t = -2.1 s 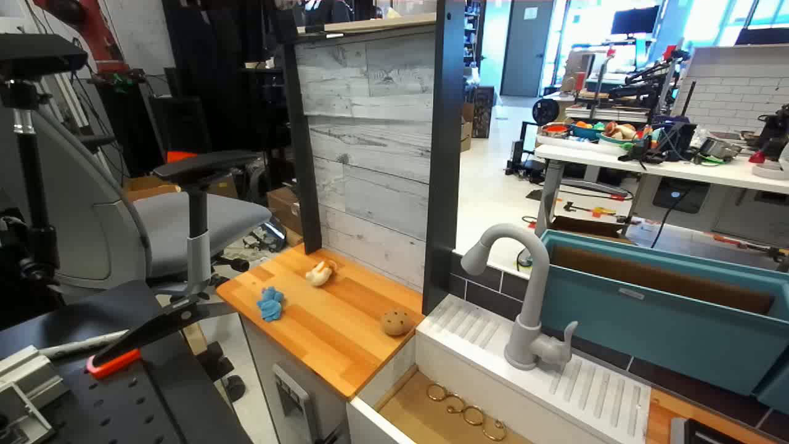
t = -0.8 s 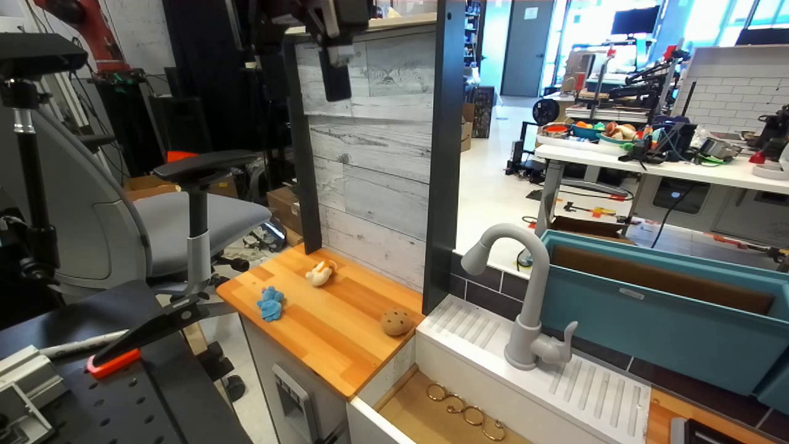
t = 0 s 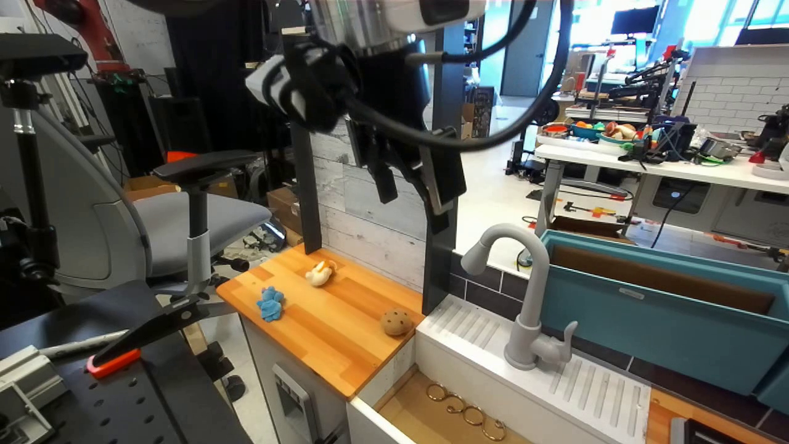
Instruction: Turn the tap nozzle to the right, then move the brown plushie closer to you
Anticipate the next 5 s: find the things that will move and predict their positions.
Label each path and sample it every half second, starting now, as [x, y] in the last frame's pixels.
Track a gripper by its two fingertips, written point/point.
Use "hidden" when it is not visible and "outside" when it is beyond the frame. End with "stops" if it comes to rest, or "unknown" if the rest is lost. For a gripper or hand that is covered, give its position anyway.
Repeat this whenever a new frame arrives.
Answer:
grey tap nozzle: [519, 284] [519, 284] [519, 284] [519, 284] [519, 284] [519, 285] [519, 286] [522, 291] [542, 303] hidden [541, 306]
gripper: [438, 229]/[391, 203] [491, 255]/[445, 225] [483, 267]/[448, 237] [492, 275]/[462, 241] [494, 286]/[466, 251] [494, 295]/[465, 260] [494, 297]/[461, 264] [487, 313]/[456, 276] [582, 388]/[535, 324] outside/[590, 379] [510, 419]/[460, 352]

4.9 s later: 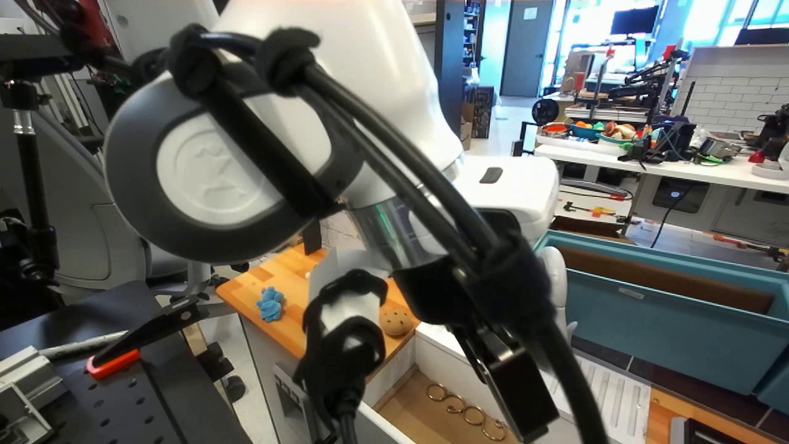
brown round plushie: [396, 322] [396, 322] [396, 322] [396, 322] [396, 322] [396, 322] [396, 322] [400, 326] [403, 332] [374, 317] [324, 287]
gripper: [530, 432]/[477, 360] [409, 328]/[366, 290] [345, 274]/[298, 246] [375, 278]/[327, 257] [409, 296]/[363, 278] [417, 318]/[374, 300] [420, 334]/[378, 315] [415, 343]/[390, 332] [409, 347]/[403, 345] [384, 339]/[378, 337] [327, 299]/[321, 299]

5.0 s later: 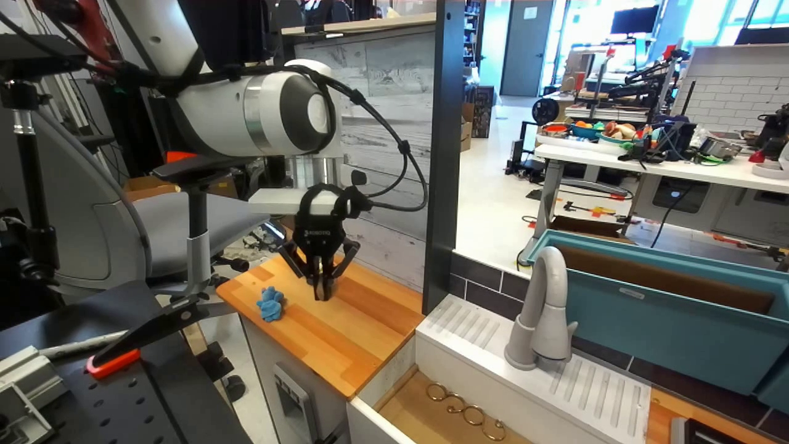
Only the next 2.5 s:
brown round plushie: [324, 287] [323, 294] [324, 303] [322, 316] [320, 328] [322, 330]
gripper: [327, 299]/[321, 299] [326, 304]/[320, 304] [327, 314]/[321, 315] [329, 326]/[317, 326] [347, 322]/[306, 323] [355, 307]/[303, 307]

